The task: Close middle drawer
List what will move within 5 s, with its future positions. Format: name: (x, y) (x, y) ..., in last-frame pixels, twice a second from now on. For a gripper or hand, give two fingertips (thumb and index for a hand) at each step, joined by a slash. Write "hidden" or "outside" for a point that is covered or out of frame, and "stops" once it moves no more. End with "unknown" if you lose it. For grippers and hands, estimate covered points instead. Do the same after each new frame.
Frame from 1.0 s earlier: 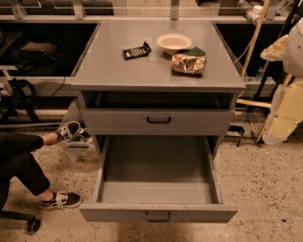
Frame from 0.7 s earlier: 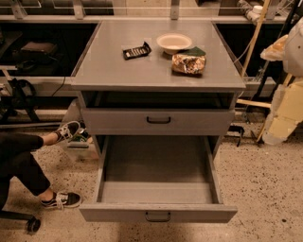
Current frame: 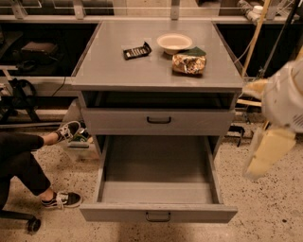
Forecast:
gray drawer with black handle: (158, 177) (158, 177) (158, 177) (158, 177) (158, 177) (158, 177) (158, 177) (158, 176) (158, 173) (158, 162) (157, 156)
robot gripper: (244, 89)/(250, 176) (221, 130)/(220, 208) (220, 168)/(219, 225) (231, 203)/(233, 233) (241, 239)/(246, 240) outside outside outside (195, 210)/(182, 240) (189, 200)/(176, 237) (174, 199)/(161, 235)
human hand: outside outside outside outside outside outside outside outside outside (0, 165)/(18, 177) (3, 158)/(20, 171)

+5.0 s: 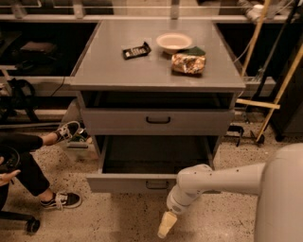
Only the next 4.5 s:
gray drawer with black handle: (157, 156) (157, 153) (157, 147) (157, 146) (157, 140) (157, 137) stops
robot gripper: (174, 199)/(161, 235) (163, 196)/(150, 232) (162, 191)/(149, 226) (162, 180)/(149, 214) (156, 161)/(144, 192) (151, 147)/(140, 175) (152, 144)/(140, 173) (163, 145)/(149, 174) (191, 150)/(175, 182) (213, 160)/(192, 197)
human hand: (3, 158)/(20, 171) (0, 160)/(8, 170) outside outside outside outside outside outside outside outside

